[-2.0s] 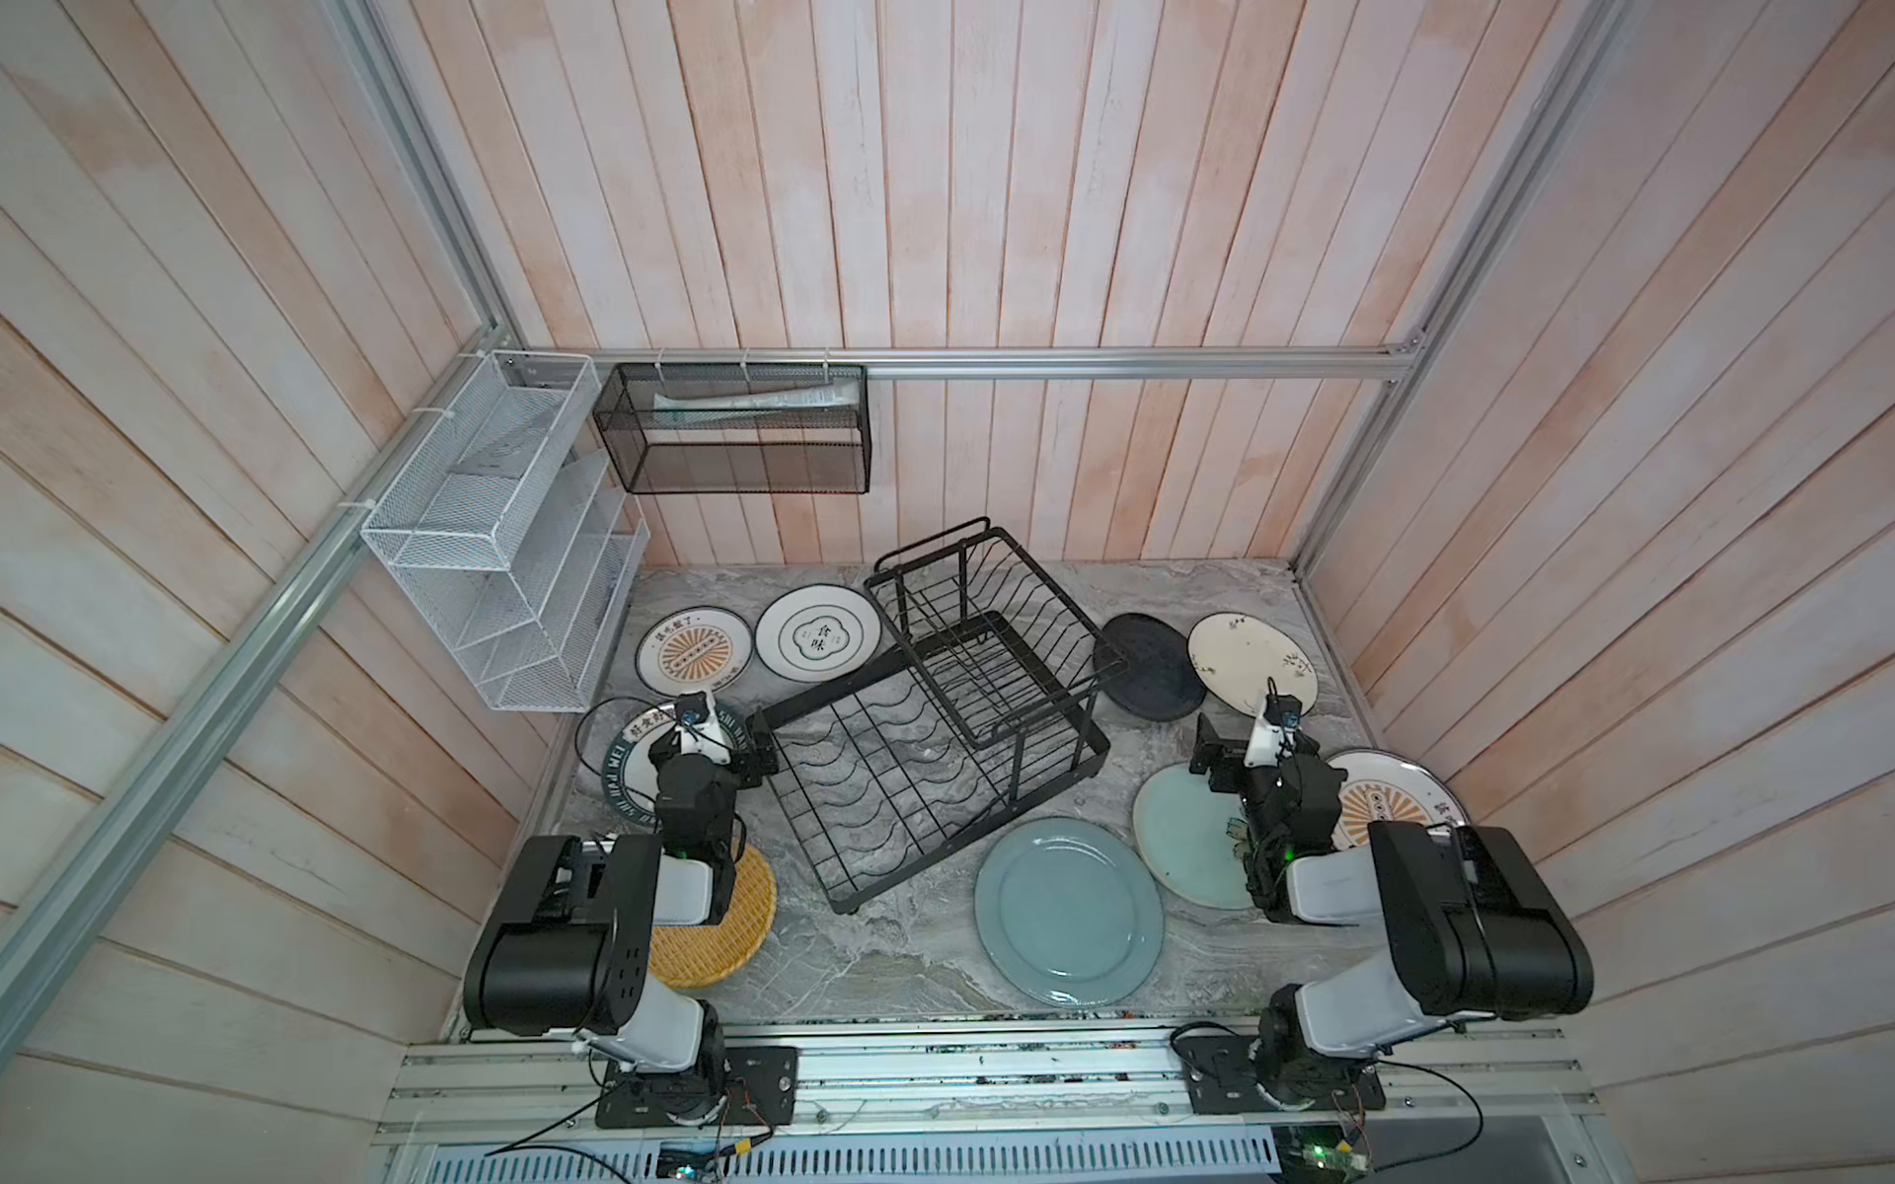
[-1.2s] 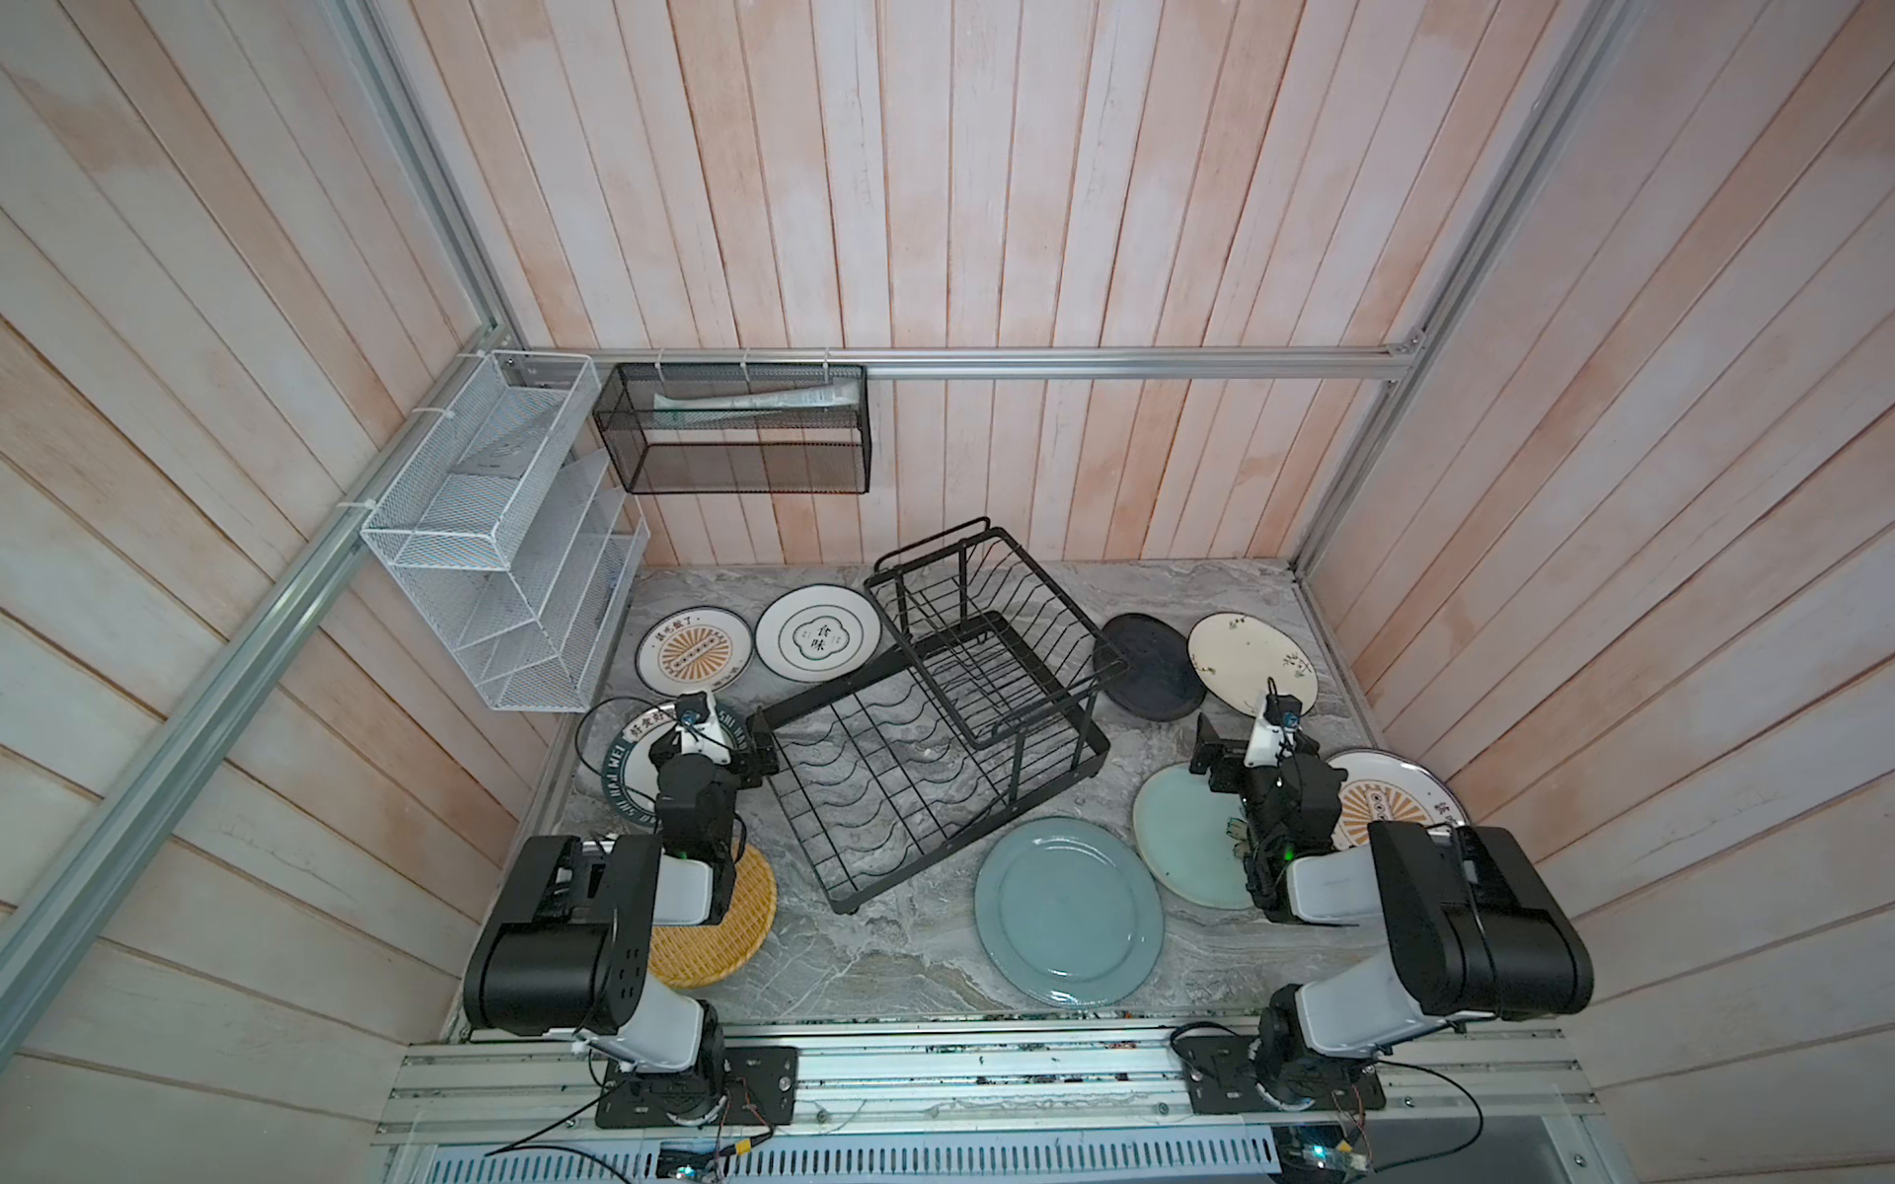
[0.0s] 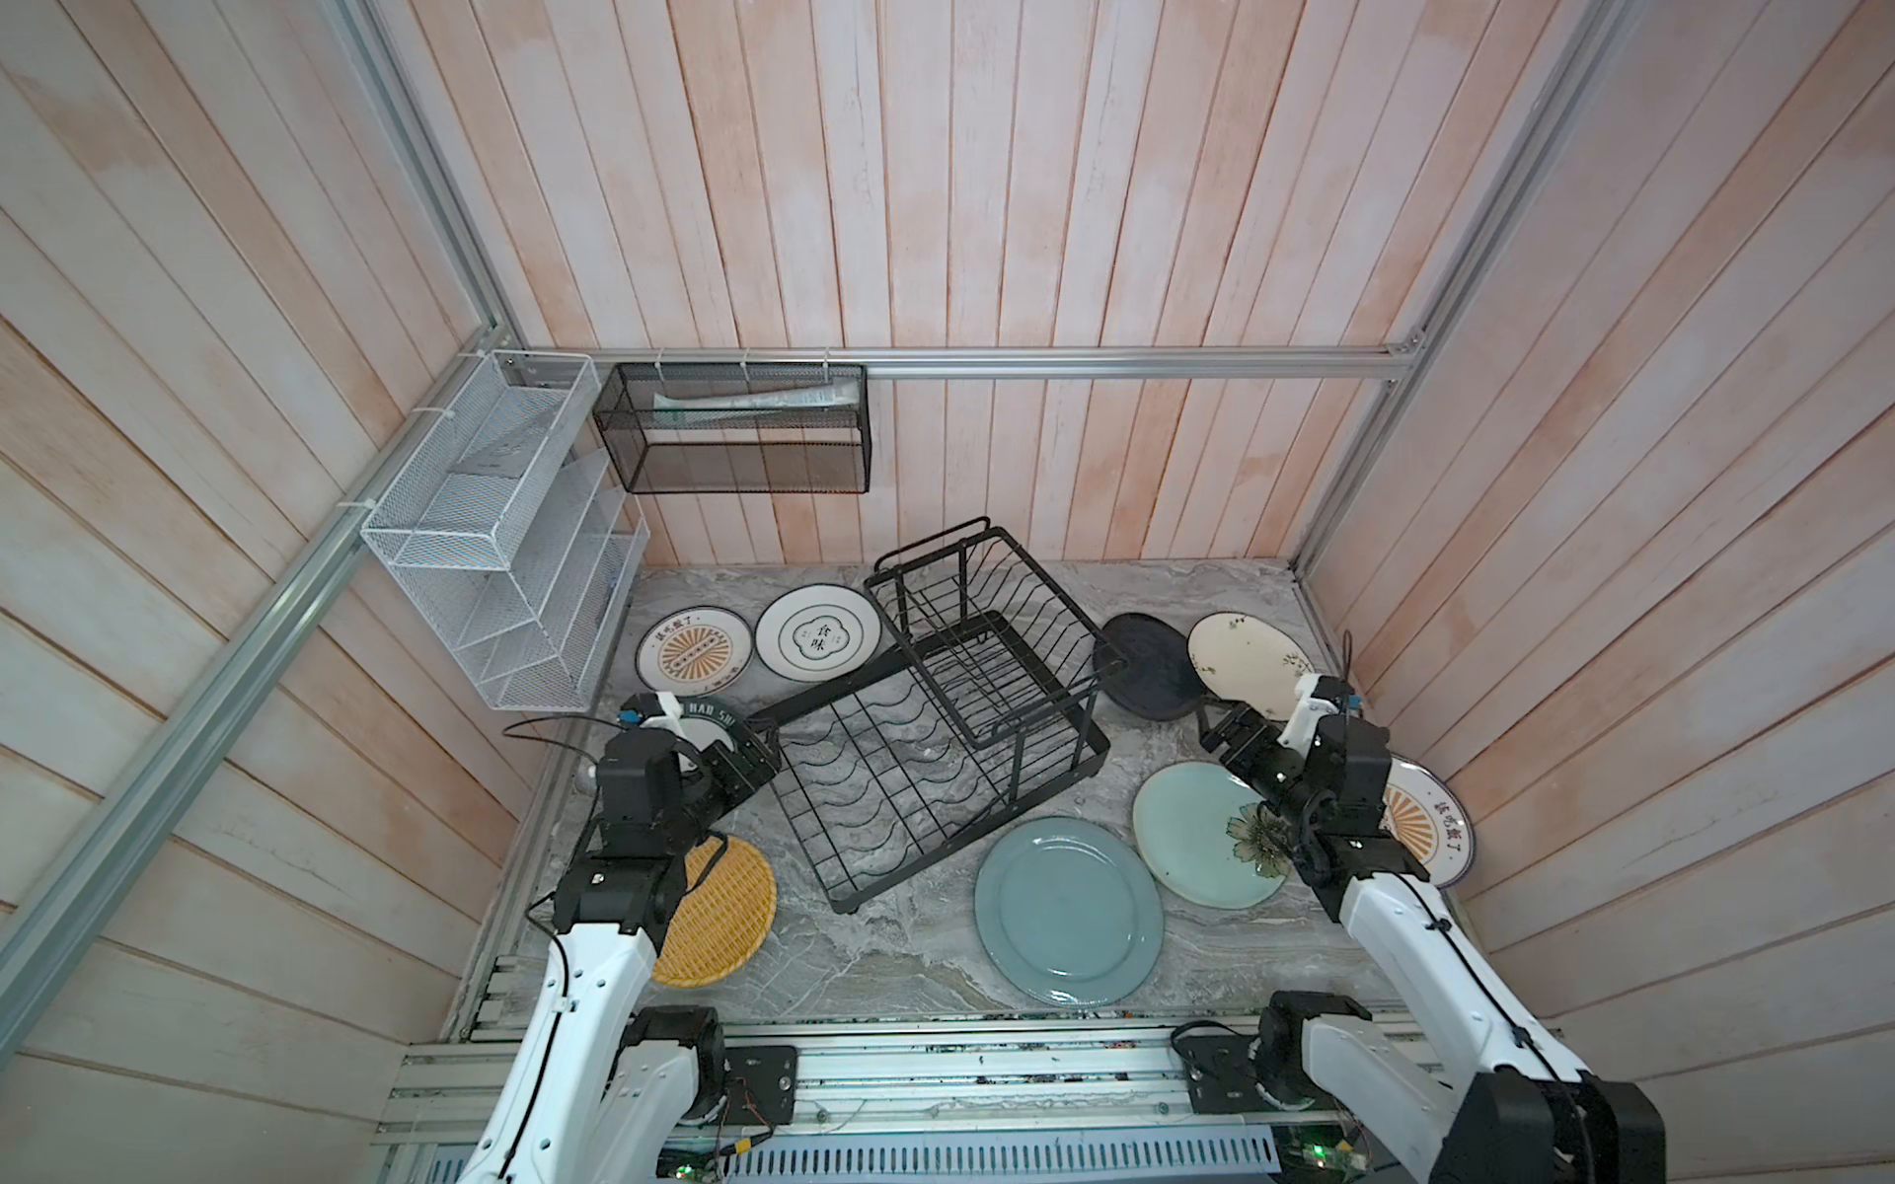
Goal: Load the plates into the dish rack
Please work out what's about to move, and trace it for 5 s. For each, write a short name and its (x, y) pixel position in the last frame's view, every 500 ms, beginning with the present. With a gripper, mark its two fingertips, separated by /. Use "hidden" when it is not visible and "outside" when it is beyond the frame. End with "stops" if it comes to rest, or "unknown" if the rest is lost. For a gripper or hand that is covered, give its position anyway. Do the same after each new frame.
black wire dish rack: (930, 713) (930, 713) (936, 710) (944, 693) (955, 676) (987, 661) (1019, 646) stops
cream floral plate: (1252, 666) (1252, 666) (1252, 666) (1252, 666) (1256, 666) (1280, 666) (1304, 666) stops
small black plate: (1149, 666) (1149, 666) (1149, 666) (1146, 664) (1146, 662) (1170, 655) (1195, 649) stops
robot's left gripper: (718, 762)/(772, 722) (767, 813)/(799, 787) (789, 803)/(809, 788) (803, 797)/(816, 787) (833, 802)/(845, 793) (876, 778)/(888, 769) (919, 779)/(933, 768) (898, 787)/(938, 764) (831, 671)/(893, 667) (864, 668)/(895, 675) (869, 678)/(878, 680)
robot's right gripper: (1206, 699)/(1248, 734) (1118, 786)/(1147, 800) (1107, 792)/(1119, 798) (1092, 753)/(1103, 758) (1091, 711)/(1099, 716) (1088, 645)/(1100, 654) (1119, 635)/(1137, 650) (1122, 646)/(1151, 667) (1124, 702)/(1167, 729) (1120, 717)/(1169, 747) (1106, 721)/(1156, 750)

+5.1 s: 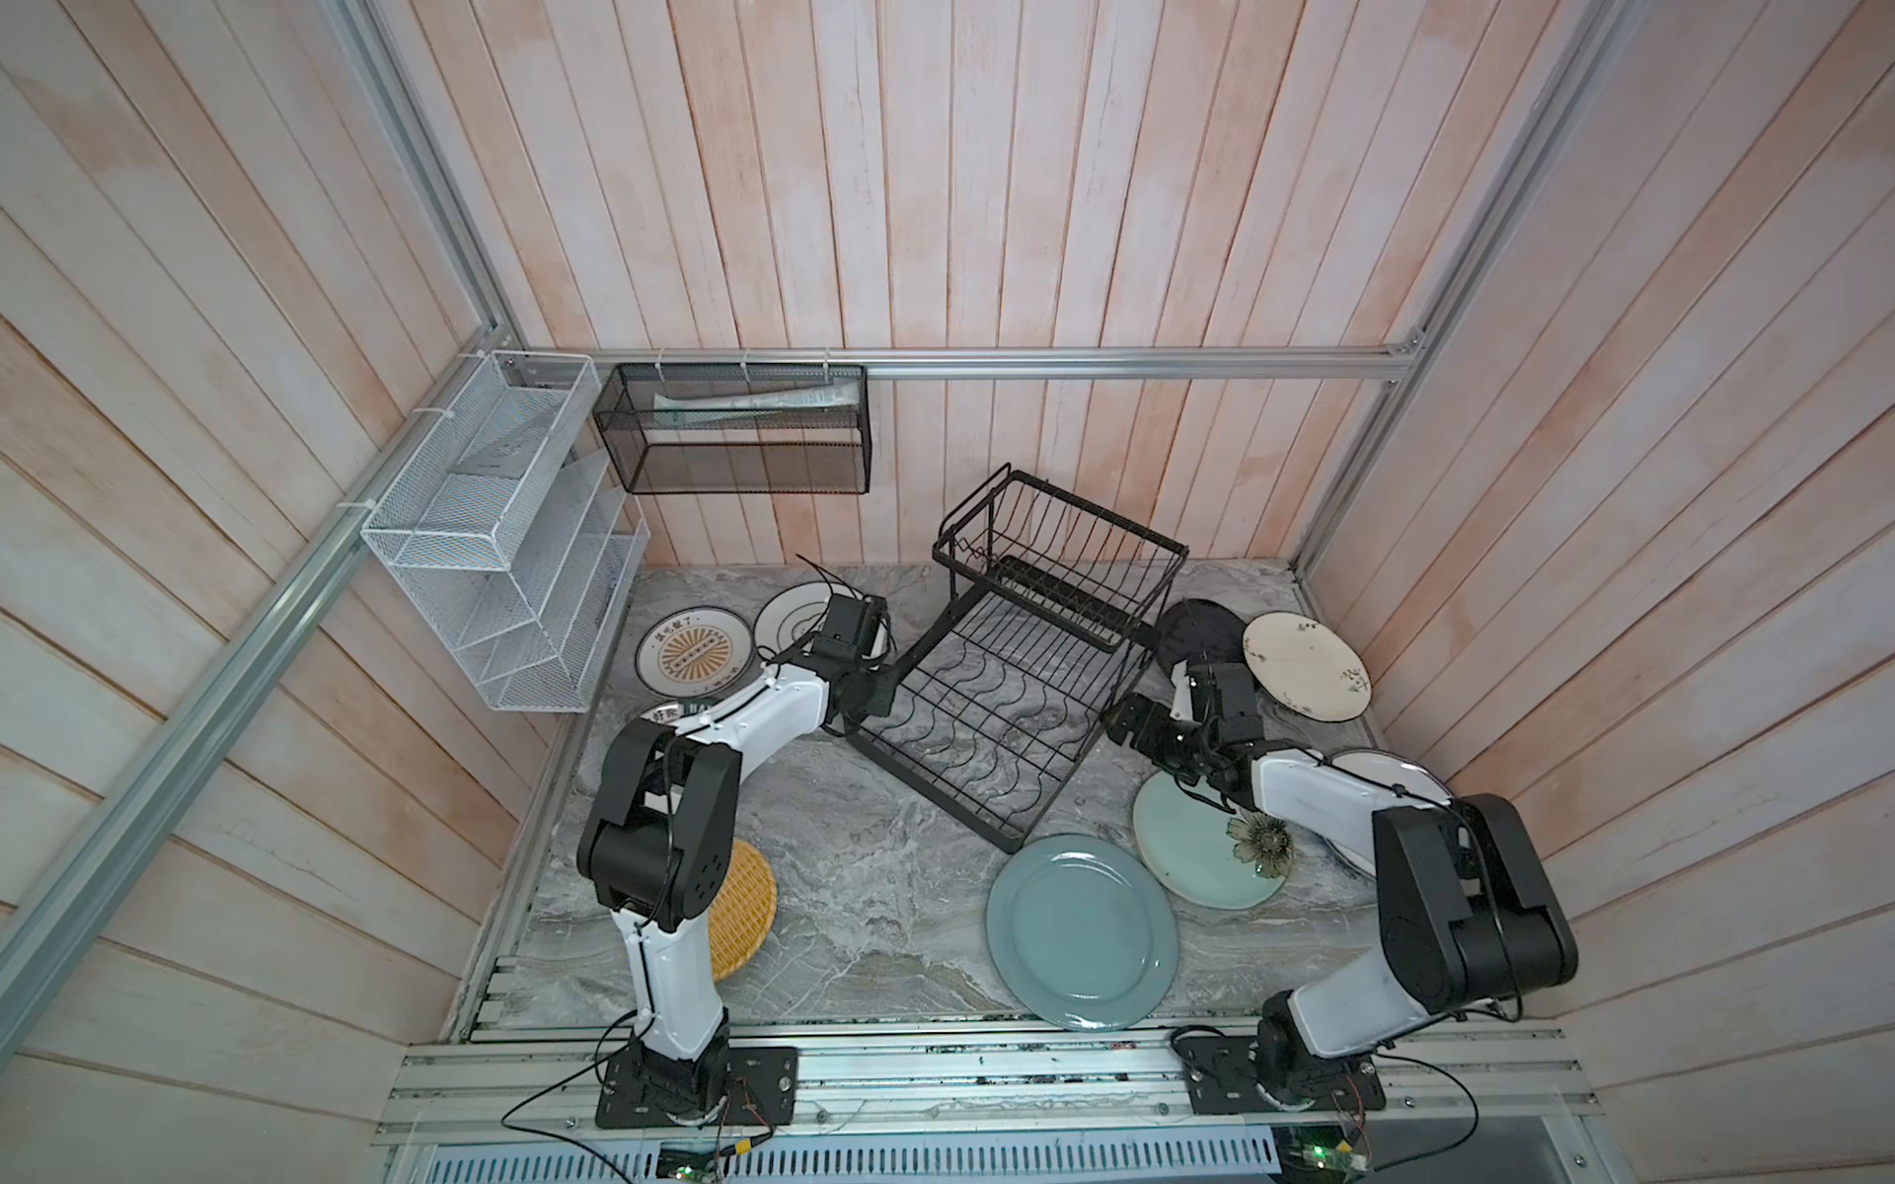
black wire dish rack: (1019, 651) (1001, 639) (965, 642) (947, 649) stops
large teal plate: (1081, 929) (1081, 929) (1081, 929) (1081, 929) (1081, 929) (1081, 929) (1088, 915) (1104, 885) (1110, 870) stops
mint green flower plate: (1211, 835) (1211, 835) (1211, 835) (1211, 835) (1211, 835) (1213, 833) (1221, 819) (1238, 793) stops
robot's left gripper: (869, 683)/(877, 685) (862, 686)/(868, 687) (839, 719)/(842, 719) (821, 737)/(823, 736) (773, 704)/(822, 688) (766, 700)/(836, 686) (769, 730)/(838, 719) (770, 738)/(839, 728) (861, 812)/(909, 806) (964, 902)/(1010, 897) (1006, 889)/(1046, 880)
robot's right gripper: (1102, 717)/(1152, 746) (1081, 709)/(1129, 735) (1048, 699)/(1095, 720) (1050, 696)/(1099, 714) (1105, 764)/(1107, 764) (1084, 865)/(1086, 866) (1087, 867)/(1089, 868) (1100, 825)/(1102, 826) (1119, 773)/(1148, 786) (1173, 817)/(1214, 848) (1164, 843)/(1201, 873)

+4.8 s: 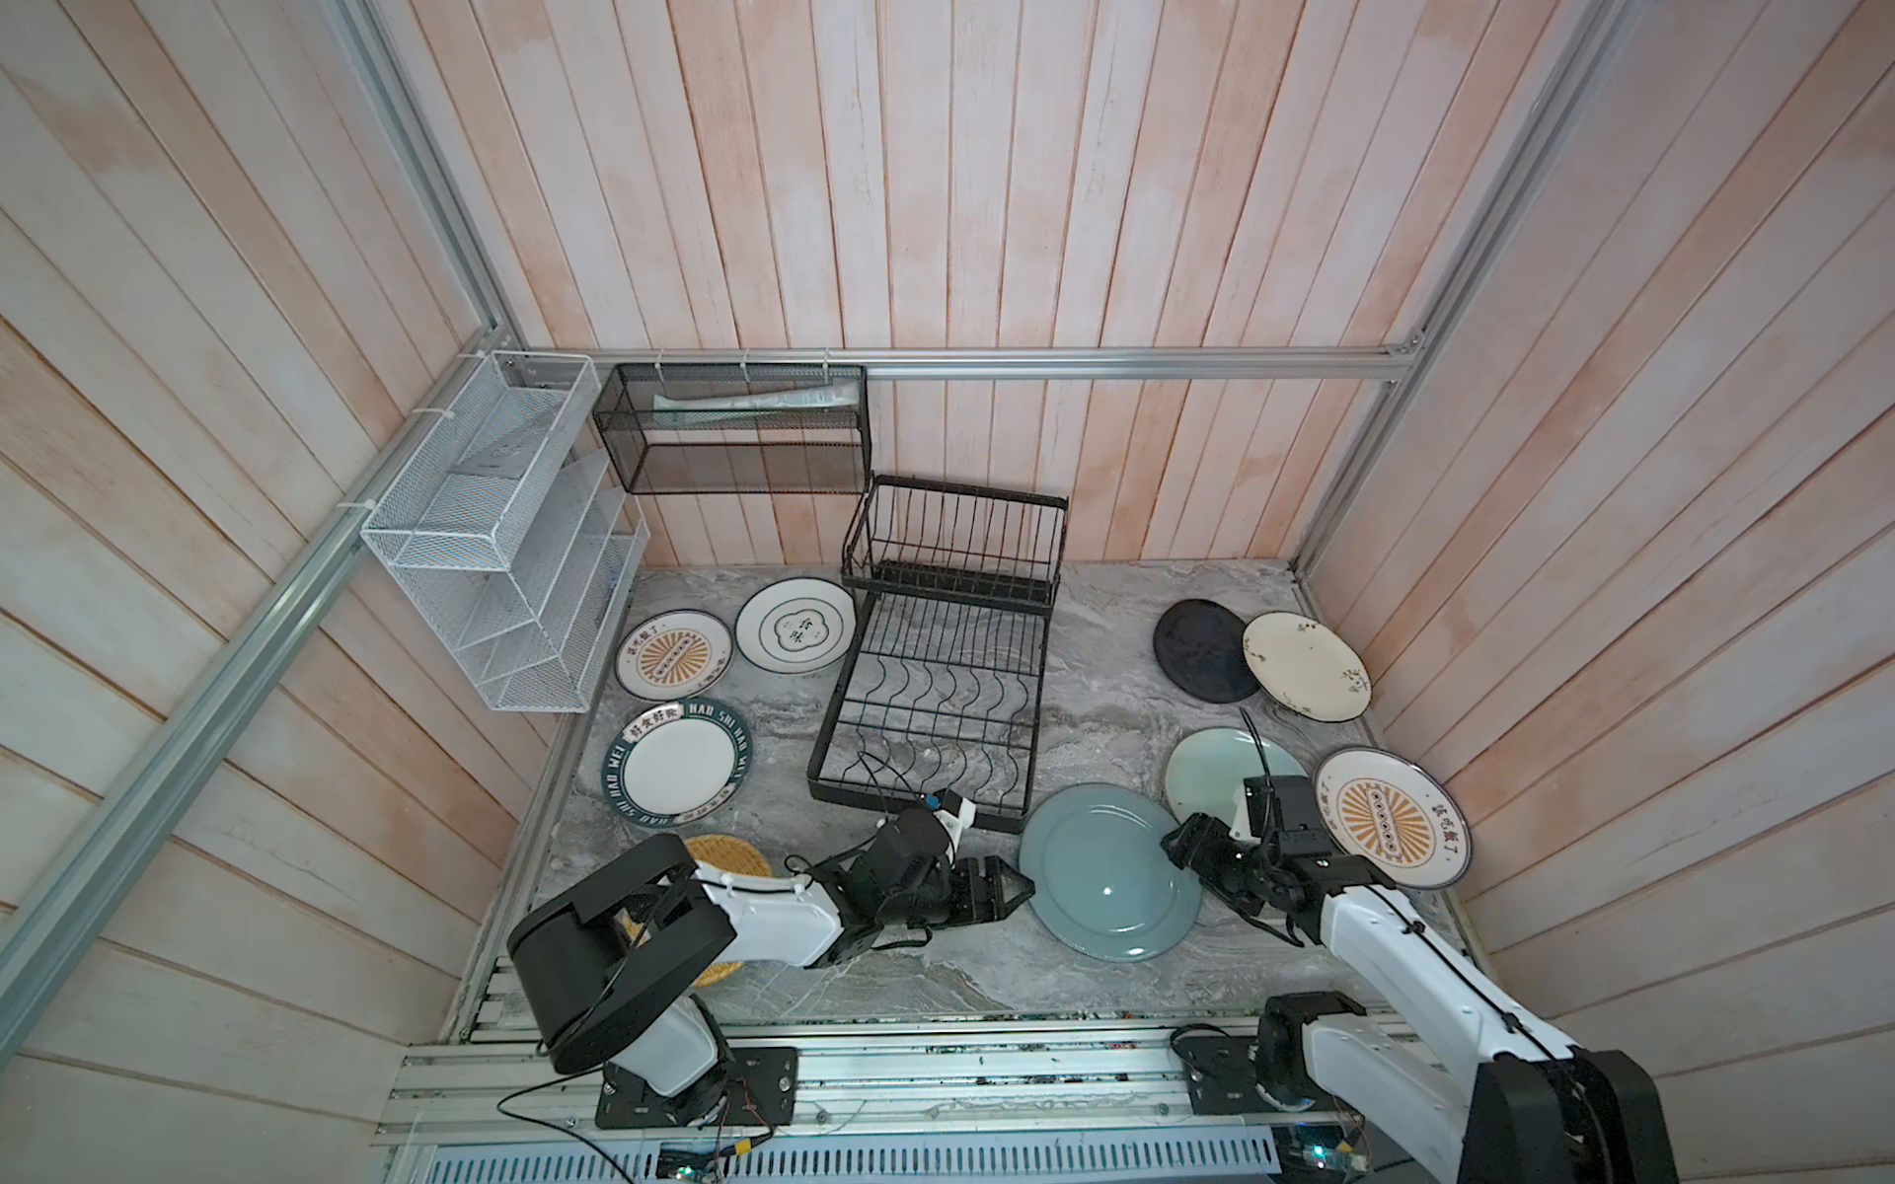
large teal plate: (1110, 870) (1110, 868) (1111, 865) (1114, 861) (1120, 873) (1125, 884) (1135, 840) (1048, 748) (940, 618) (894, 539) (883, 504)
robot's left gripper: (989, 896)/(1033, 889) (1029, 875)/(1065, 867) (1048, 868)/(1073, 862) (1053, 859)/(1057, 857) (1045, 874)/(1048, 872) (1055, 884)/(1057, 882) (1079, 864)/(1082, 862) (985, 748)/(988, 746) (853, 648)/(858, 646) (850, 582)/(857, 582) (822, 526)/(829, 526)
robot's right gripper: (1165, 841)/(1205, 872) (1162, 843)/(1195, 869) (1164, 842)/(1191, 863) (1164, 841)/(1190, 862) (1149, 815)/(1187, 846) (1153, 791)/(1197, 825) (1166, 751)/(1217, 784) (1186, 685)/(1239, 715) (1108, 737)/(1163, 756) (1013, 786)/(1077, 796) (1020, 786)/(1067, 795)

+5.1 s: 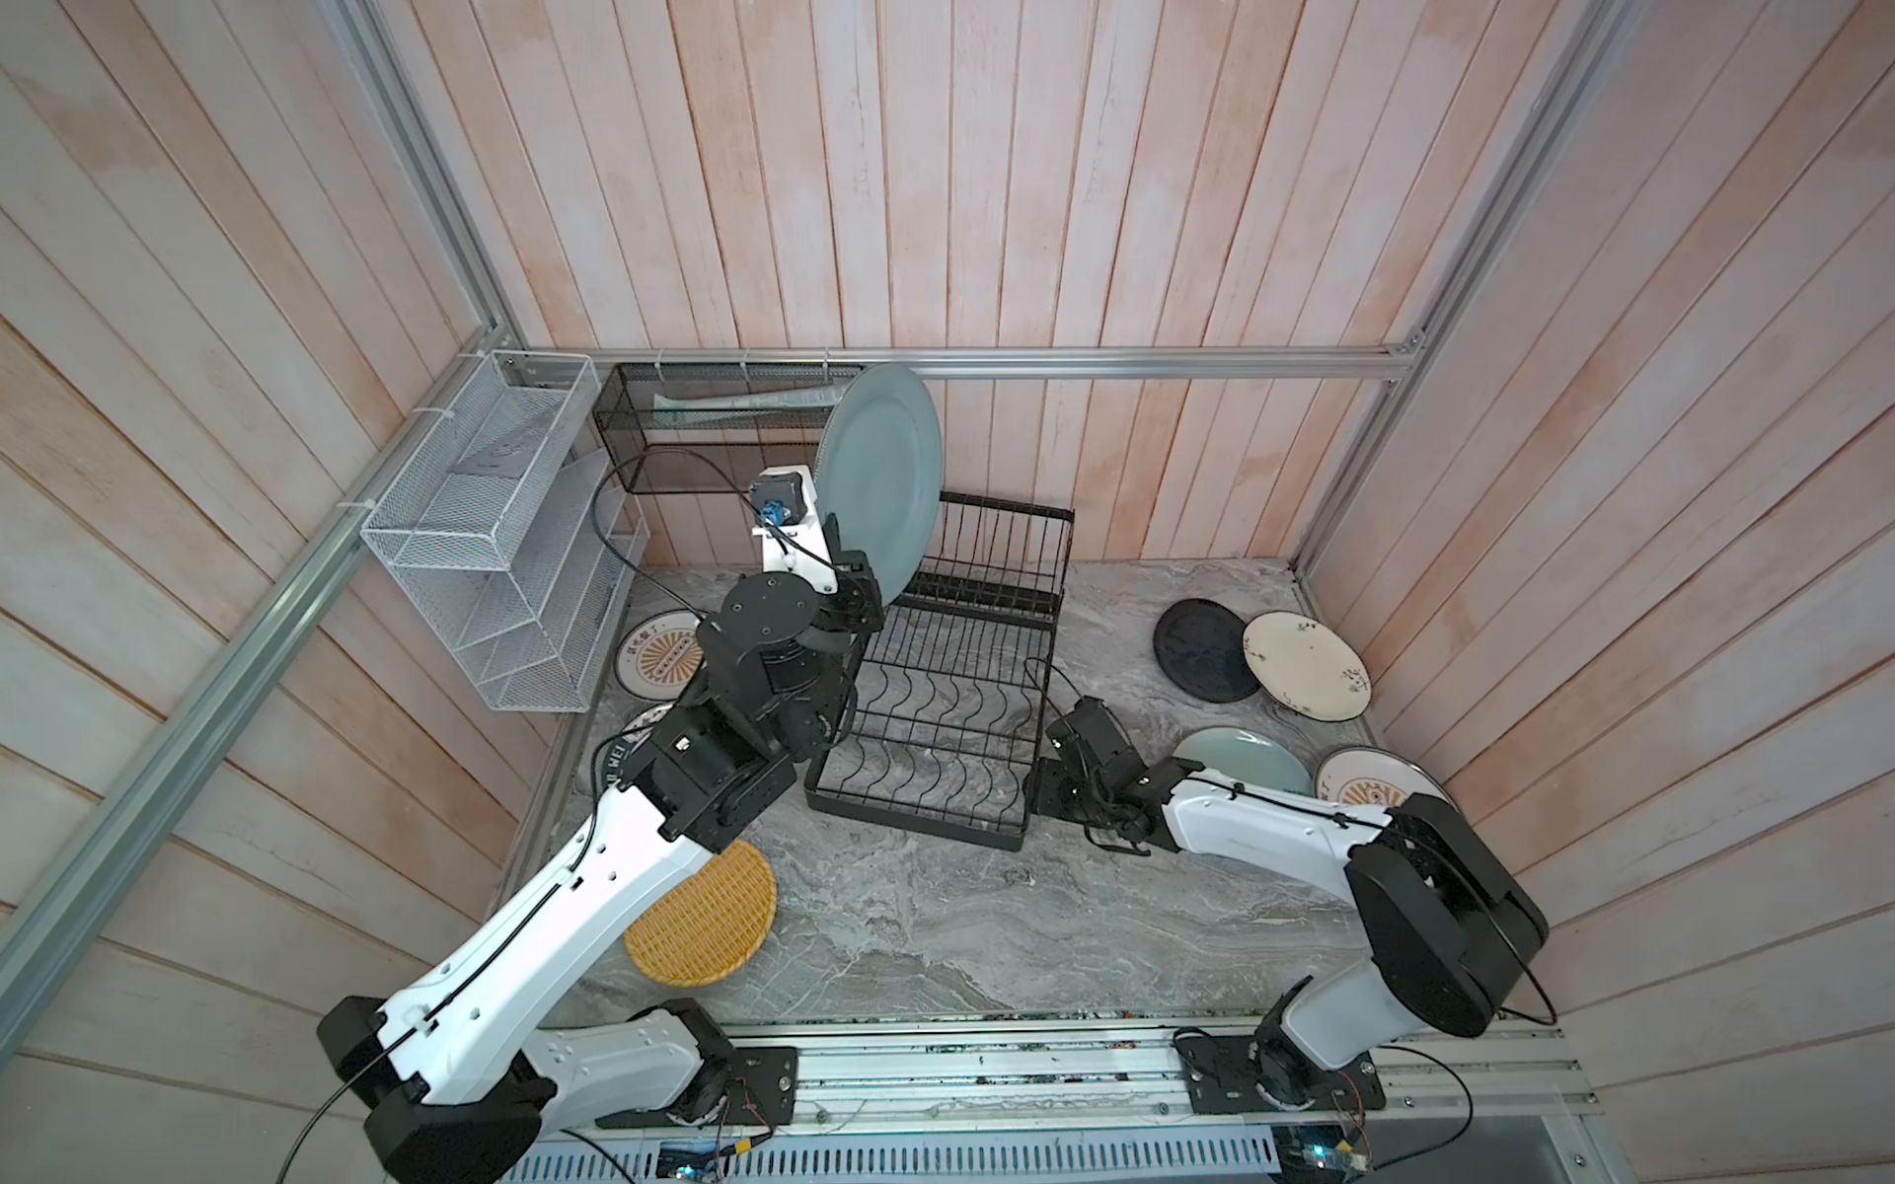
robot's left gripper: (823, 520)/(830, 520) (866, 498)/(872, 498) (868, 495)/(874, 495) (856, 495)/(862, 495) (872, 507)/(877, 508) (872, 484)/(878, 484) (878, 497)/(883, 498) (872, 507)/(877, 508) (844, 507)/(868, 506) (778, 478)/(866, 469) (734, 561)/(811, 552)
robot's right gripper: (1026, 784)/(1070, 794) (1062, 790)/(1108, 803) (1057, 783)/(1122, 794) (1060, 786)/(1124, 797) (1058, 788)/(1121, 798) (1060, 794)/(1123, 803) (1062, 797)/(1124, 807) (1061, 798)/(1123, 808) (1061, 795)/(1123, 805) (1068, 783)/(1130, 793) (1109, 728)/(1169, 749)

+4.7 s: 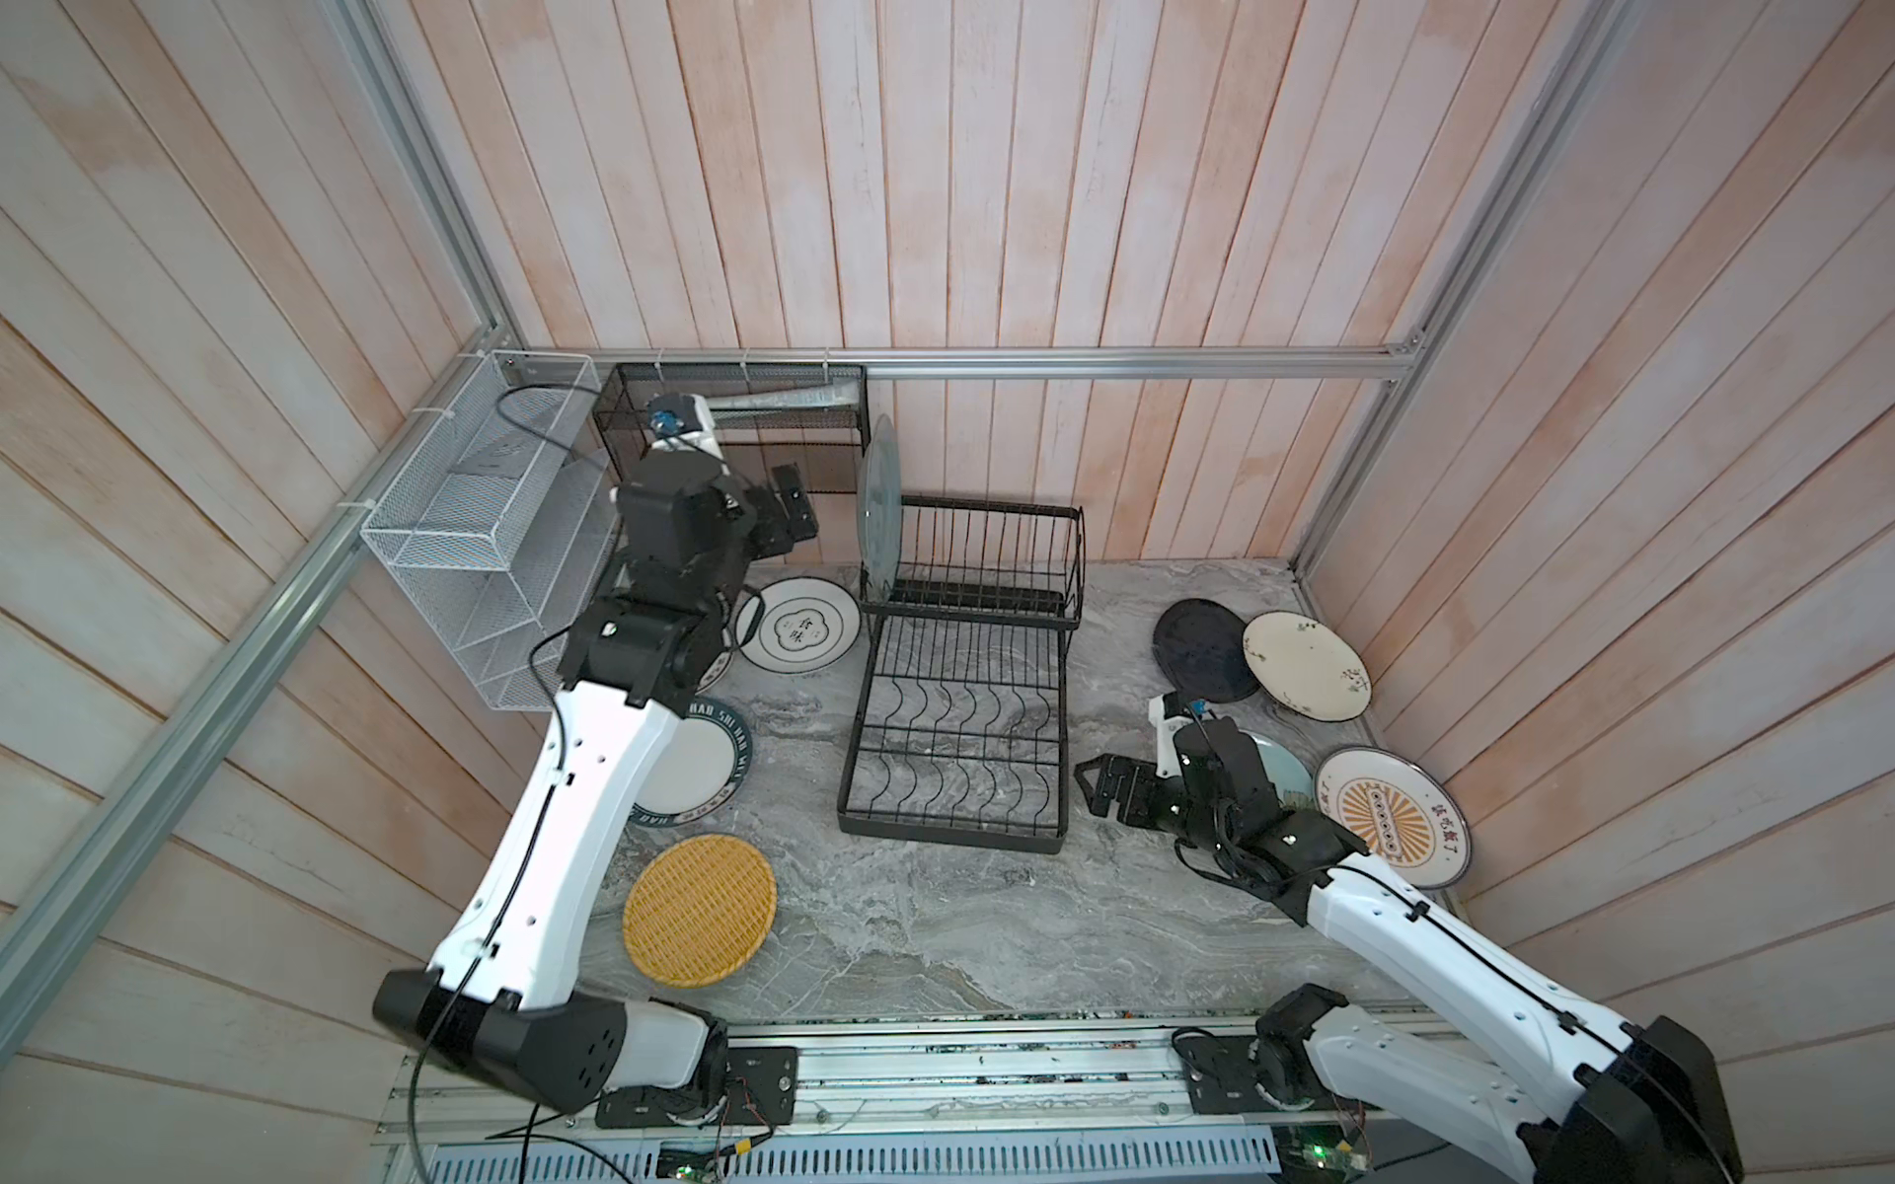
cream floral plate: (1306, 666) (1306, 666) (1306, 666) (1306, 666) (1306, 666) (1307, 665) (1308, 663) (1310, 657) (1312, 650) (1307, 639) (1296, 616)
robot's left gripper: (709, 488)/(800, 467) (764, 641)/(832, 646) (819, 780)/(869, 791) stops
robot's right gripper: (1078, 770)/(1140, 782) (1137, 706)/(1193, 735) (1209, 672)/(1242, 725) (1298, 659)/(1293, 718) (1312, 681)/(1291, 729) (1309, 684)/(1291, 719) (1304, 679)/(1290, 707) (1290, 671)/(1280, 695) (1292, 670)/(1289, 678) (1289, 669)/(1286, 676) (1288, 633)/(1285, 641)

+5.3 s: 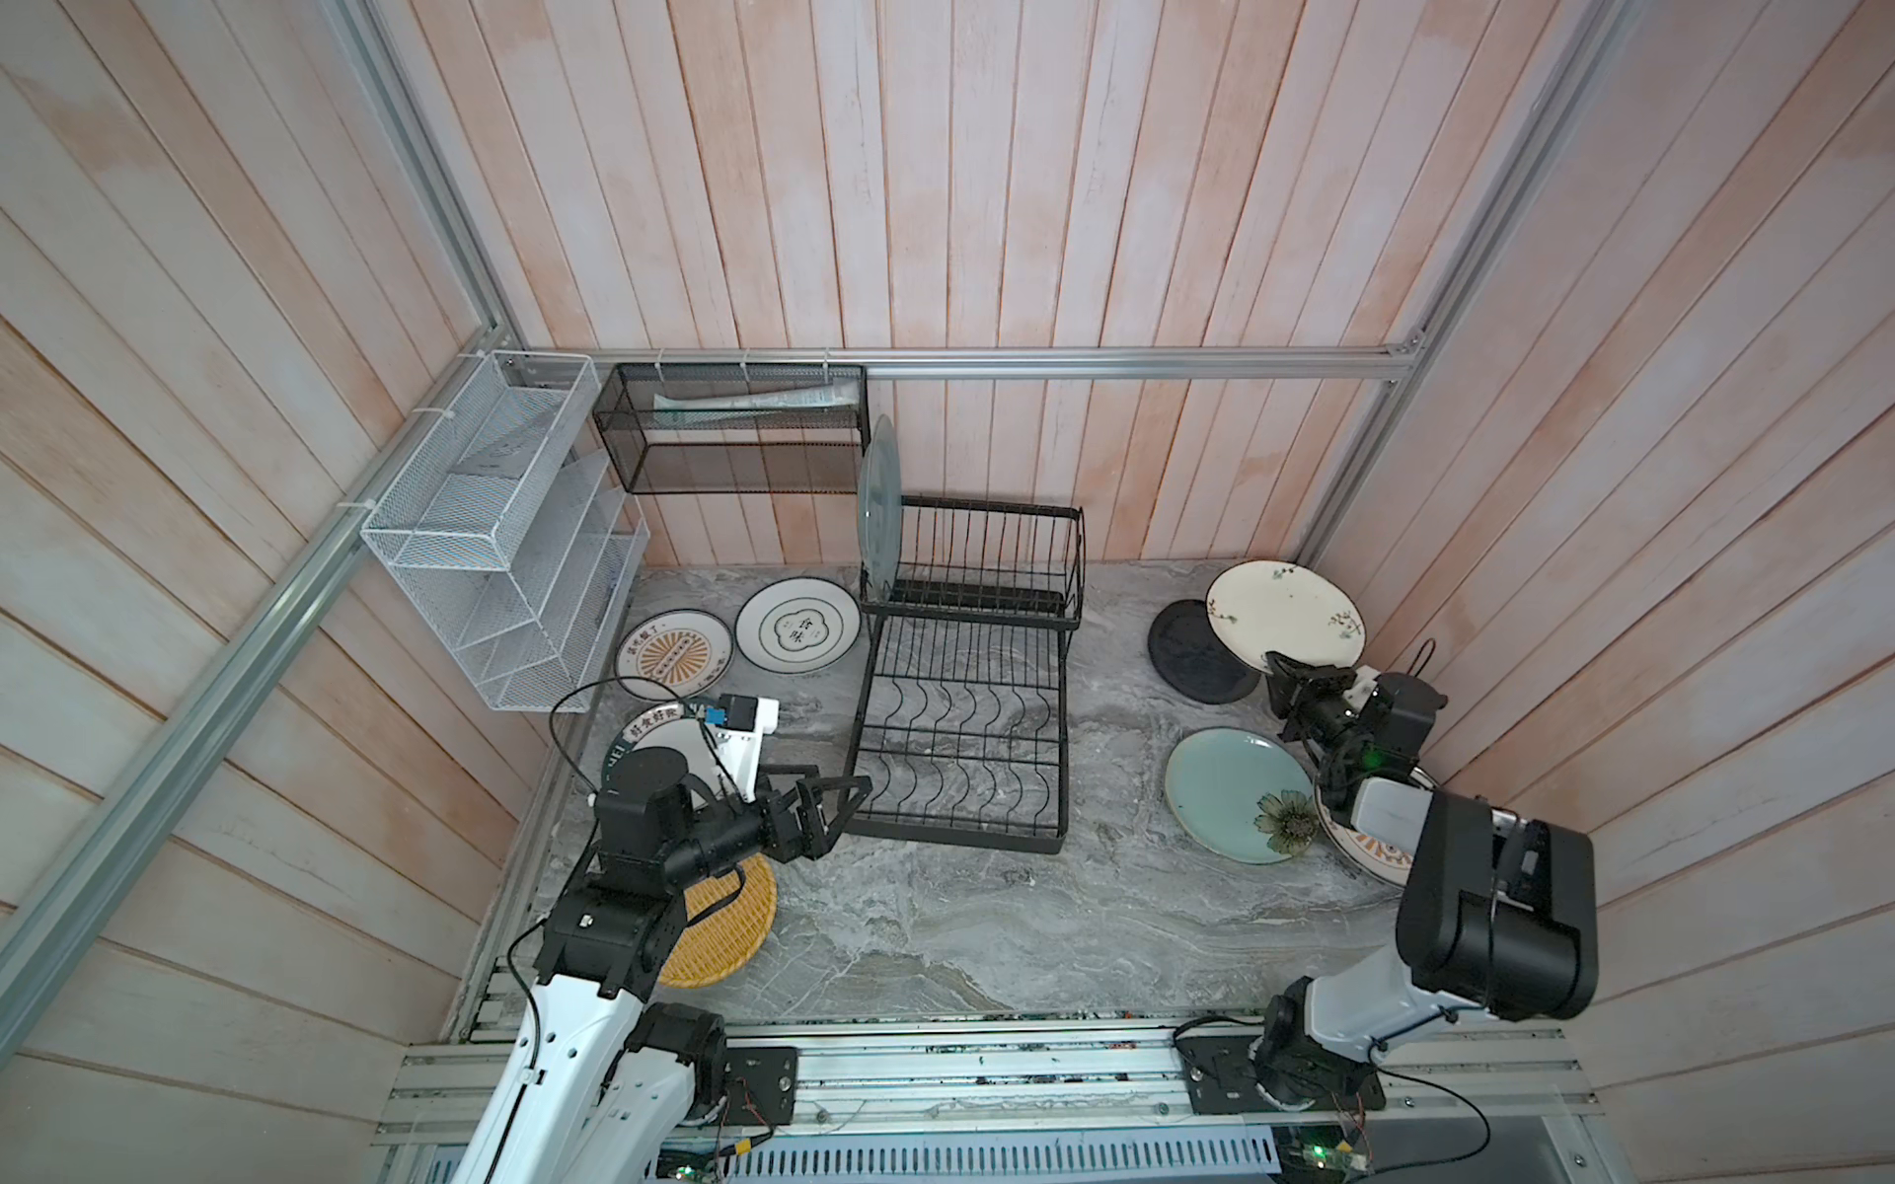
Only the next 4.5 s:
cream floral plate: (1285, 616) (1233, 691) (1119, 755) (1087, 761) (1081, 761) (1076, 763) (1077, 759) (1035, 758) (981, 758) (945, 651)
robot's left gripper: (820, 770)/(869, 784) (820, 770)/(869, 784) (864, 807)/(906, 811) (981, 824)/(1037, 815) (1005, 804)/(1046, 786) (1029, 794)/(1047, 782) (1038, 783)/(1042, 778) (1030, 794)/(1033, 790) (964, 788)/(968, 785) (871, 685)/(880, 683)
robot's right gripper: (1270, 652)/(1268, 660) (1235, 730)/(1234, 737) (1133, 799)/(1134, 805) (1103, 804)/(1105, 810) (1098, 805)/(1100, 811) (1092, 810)/(1093, 817) (1093, 806)/(1094, 812) (1084, 790)/(1096, 824) (1078, 723)/(1107, 745) (1066, 727)/(1103, 729)

